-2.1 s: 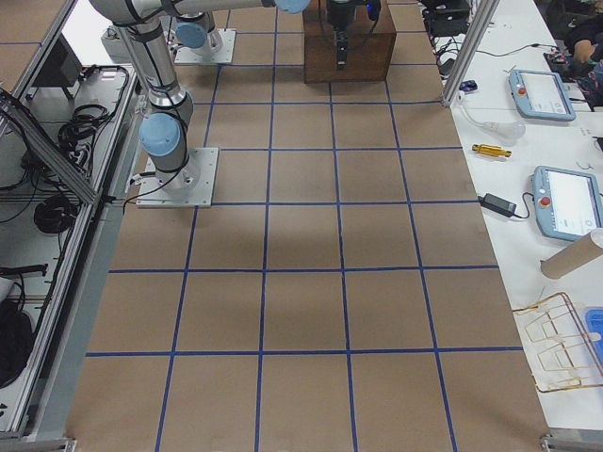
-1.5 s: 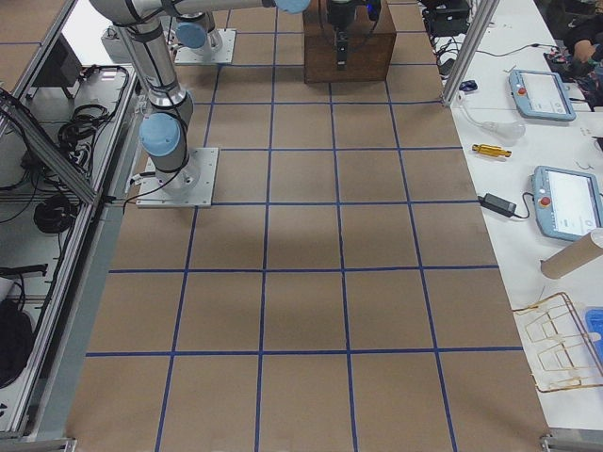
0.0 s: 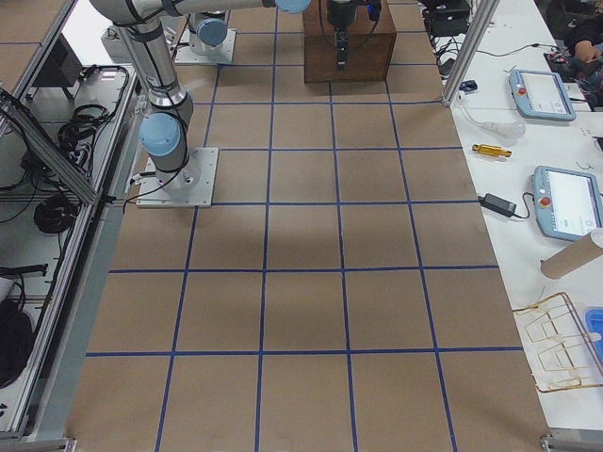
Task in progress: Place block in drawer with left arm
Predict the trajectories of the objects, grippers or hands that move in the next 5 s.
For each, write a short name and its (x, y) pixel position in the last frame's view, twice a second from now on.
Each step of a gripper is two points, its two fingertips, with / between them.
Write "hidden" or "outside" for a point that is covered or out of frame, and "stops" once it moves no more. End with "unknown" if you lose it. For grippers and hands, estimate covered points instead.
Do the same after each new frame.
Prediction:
robot's left gripper: (298, 2)/(300, 5) (296, 12)/(297, 14) (295, 19)/(296, 22) (293, 22)/(295, 25) (294, 24)/(296, 27) (294, 25)/(296, 28) (295, 25)/(296, 28) (297, 24)/(298, 27) (298, 23)/(299, 26) (298, 20)/(299, 23) (298, 15)/(300, 18)

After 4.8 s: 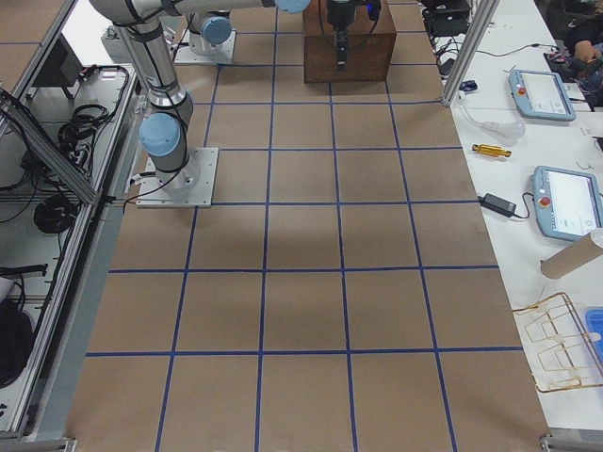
robot's left gripper: (298, 18)/(299, 21) (298, 12)/(300, 16) (296, 11)/(299, 14) (297, 9)/(300, 13) (299, 1)/(302, 5) outside outside outside/(308, 1) (322, 2)/(309, 4) (322, 8)/(307, 8) (319, 14)/(304, 12)

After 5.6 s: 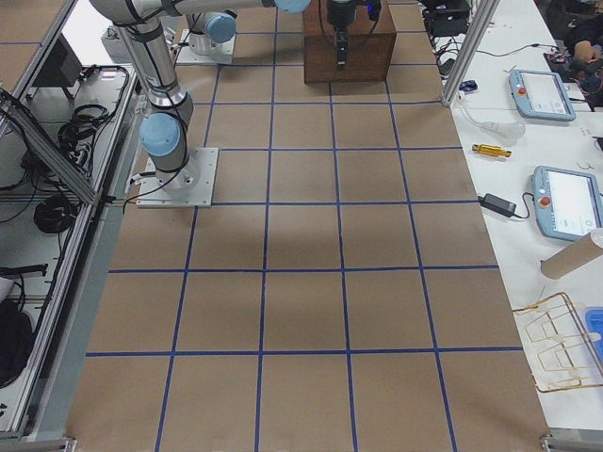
robot's left gripper: (317, 18)/(303, 16) (317, 20)/(303, 17) (315, 21)/(306, 20) (315, 21)/(306, 20) (317, 15)/(308, 14) outside outside (313, 4)/(303, 1) (311, 10)/(300, 7) (309, 14)/(299, 11) (306, 18)/(296, 15)

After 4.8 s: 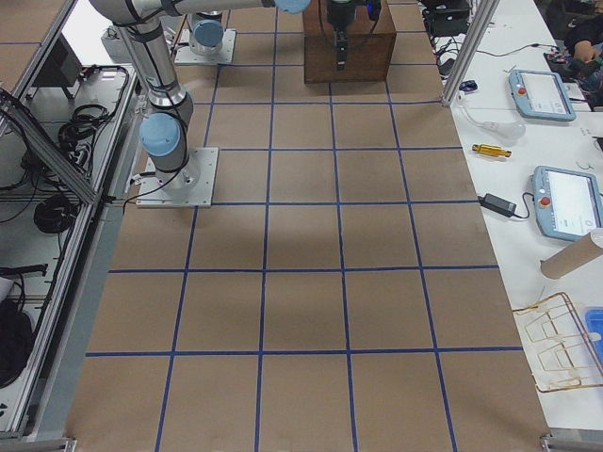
robot's left gripper: (307, 16)/(297, 13) (306, 19)/(296, 16) (307, 24)/(296, 21) (309, 23)/(296, 20) (314, 8)/(296, 4) outside outside outside outside stops

